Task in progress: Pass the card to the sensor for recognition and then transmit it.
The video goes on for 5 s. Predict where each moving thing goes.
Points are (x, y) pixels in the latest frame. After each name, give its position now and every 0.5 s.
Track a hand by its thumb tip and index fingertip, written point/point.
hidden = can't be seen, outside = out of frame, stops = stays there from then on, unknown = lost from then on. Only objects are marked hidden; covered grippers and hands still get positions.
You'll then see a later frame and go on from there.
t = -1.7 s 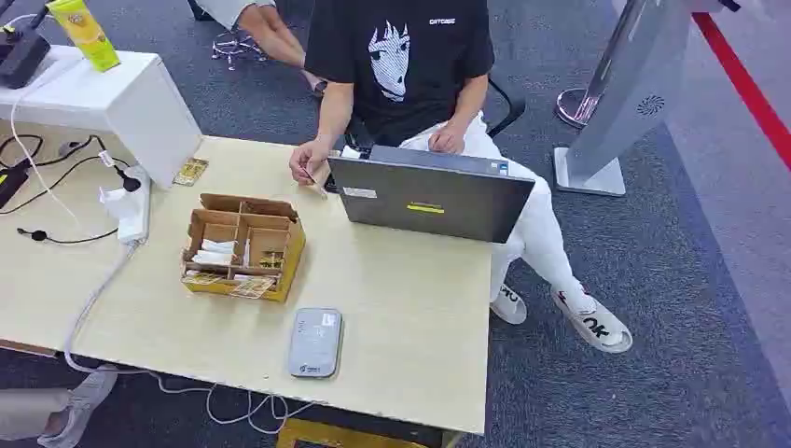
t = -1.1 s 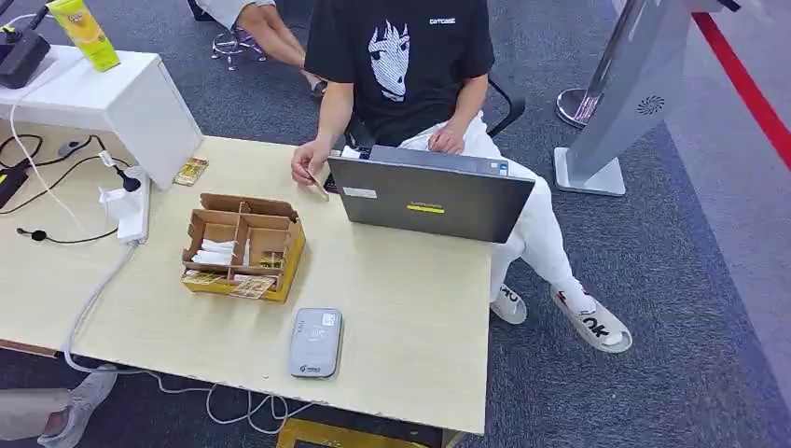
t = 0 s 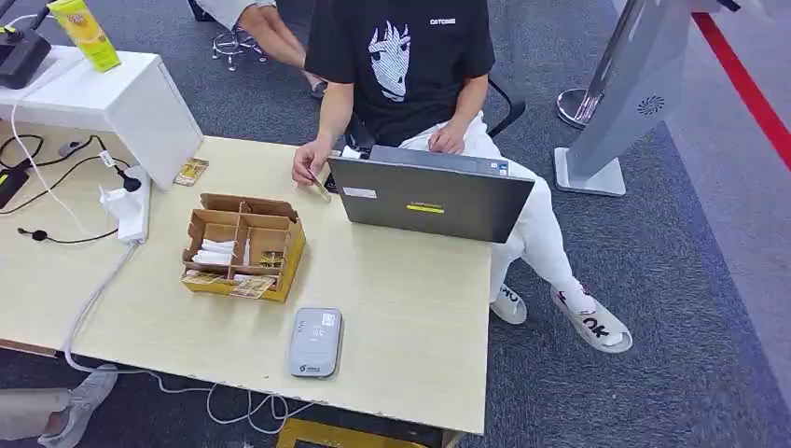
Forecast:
yellow printed card: (318, 186) (317, 184) (317, 182) (284, 194) (230, 217) (192, 290) (138, 278) (142, 262) (215, 283) (302, 314) (314, 327)
robot hand: outside outside (131, 398)/(96, 418) (148, 377)/(94, 365) (176, 342)/(89, 277) (176, 323)/(136, 244) (120, 297)/(115, 264) (129, 278)/(127, 259) (206, 296)/(206, 277) (297, 322)/(300, 302) (310, 337)/(316, 319)
human hand on the left: (311, 172)/(310, 182) (310, 170)/(309, 180) (308, 169)/(308, 179) (280, 181)/(284, 189) (234, 202)/(245, 208) (201, 267)/(190, 270) (141, 261)/(131, 262) (103, 245)/(112, 246) (183, 209)/(187, 214) (290, 170)/(283, 178) (284, 172)/(276, 181)

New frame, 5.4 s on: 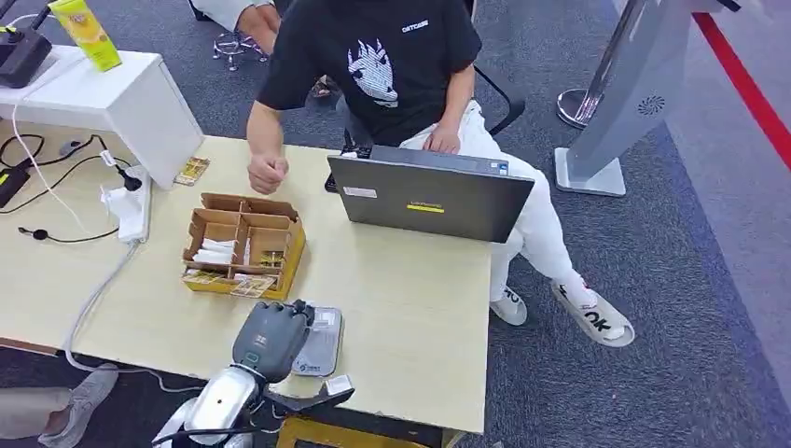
yellow printed card: (308, 322) (279, 295) (220, 246) (219, 230) (288, 144) (311, 187) (304, 196) (308, 199) (314, 205) stops
robot hand: (304, 329)/(308, 311) (277, 302)/(281, 282) (220, 262)/(221, 238) (208, 251)/(206, 229) (235, 289)/(242, 219) (269, 323)/(278, 254) (263, 344)/(276, 277) (240, 346)/(253, 279) (238, 342)/(251, 276) (242, 329)/(253, 264) (250, 325)/(261, 260)
human hand on the left: (285, 170)/(279, 179) (251, 147)/(253, 163) (218, 223)/(194, 234) (216, 217)/(198, 220) (279, 153)/(285, 159) (298, 186)/(297, 194) (290, 196)/(288, 202) (301, 200)/(297, 207) (283, 201)/(284, 210) (218, 196)/(226, 204) (216, 198)/(226, 208)

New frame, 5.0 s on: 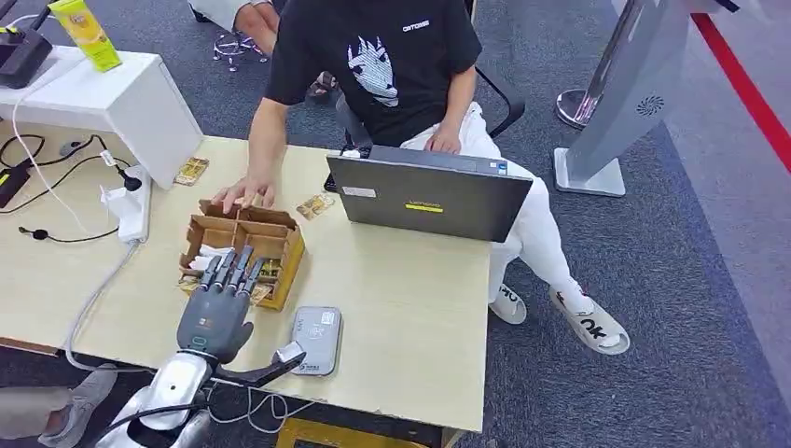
yellow printed card: (250, 292) (250, 301) (250, 303) (248, 288) (239, 247) (231, 205) (240, 183) (274, 189) (309, 194) stops
robot hand: (250, 325)/(261, 260) (255, 322)/(266, 256) (252, 317)/(257, 275) (246, 298)/(246, 271) (234, 258)/(232, 234) (222, 218)/(218, 198) (215, 199)/(205, 169) (214, 211)/(191, 153) (214, 223)/(177, 136) (157, 297)/(117, 241) (100, 372)/(58, 346)
human hand on the left: (216, 198)/(226, 208) (214, 209)/(227, 218) (215, 212)/(227, 222) (214, 208)/(227, 219) (209, 191)/(226, 207) (204, 174)/(224, 195) (219, 169)/(237, 190) (263, 180)/(272, 195) (308, 191)/(307, 200) (305, 193)/(303, 208) (302, 196)/(300, 216)
human hand on the right: (428, 146)/(434, 155) (428, 146)/(434, 155) (428, 146)/(434, 155) (428, 146)/(434, 155) (428, 146)/(434, 155) (428, 146)/(434, 155) (427, 146)/(433, 155) (426, 146)/(432, 155) (425, 146)/(431, 155) (416, 146)/(423, 154) (407, 145)/(414, 154)

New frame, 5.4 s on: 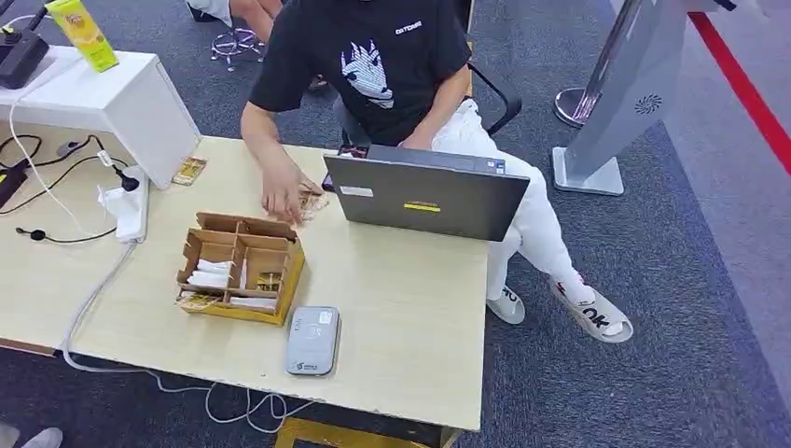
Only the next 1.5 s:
robot hand: (54, 432)/(10, 429) (58, 438)/(15, 426) (64, 430)/(19, 426) (69, 421)/(24, 426)
human hand on the left: (300, 198)/(298, 222) (311, 191)/(295, 217) (320, 190)/(311, 210) (329, 189)/(326, 204)

